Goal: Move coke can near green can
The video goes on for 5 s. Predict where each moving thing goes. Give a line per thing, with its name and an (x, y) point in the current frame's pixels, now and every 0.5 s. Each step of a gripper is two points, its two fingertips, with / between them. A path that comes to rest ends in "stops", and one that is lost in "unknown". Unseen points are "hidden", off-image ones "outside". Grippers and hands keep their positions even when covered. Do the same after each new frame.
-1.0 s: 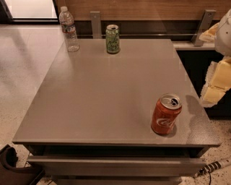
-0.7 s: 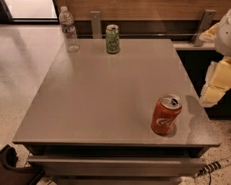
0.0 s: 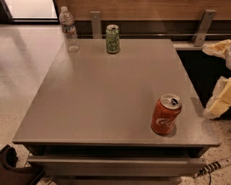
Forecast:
red coke can: (166, 114) (166, 114) (166, 114) (166, 114) (166, 114) (166, 114) (165, 112) (165, 110) (164, 110) (163, 108) (165, 95)
robot gripper: (206, 115)/(203, 50) (200, 129)/(201, 66) (189, 133)/(192, 73) (184, 134)/(185, 74) (180, 137)/(179, 81) (174, 137)/(174, 83) (164, 127)/(168, 90) (157, 117)/(164, 95) (156, 117)/(164, 95) (155, 116)/(162, 94) (157, 102)/(164, 82)

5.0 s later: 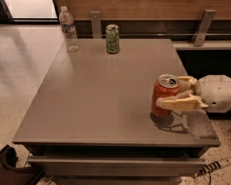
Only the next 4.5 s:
red coke can: (165, 95) (160, 63) (157, 36) (153, 24) (151, 20) (145, 25) (140, 30) (135, 39) (130, 46) (130, 46)
robot gripper: (157, 102)/(164, 82) (152, 67)/(158, 51) (149, 38)/(155, 27) (145, 25)/(152, 17) (141, 21)/(149, 13) (136, 25)/(143, 18) (131, 30)/(138, 23) (127, 40)/(133, 33) (122, 47)/(129, 40) (122, 47)/(129, 40)

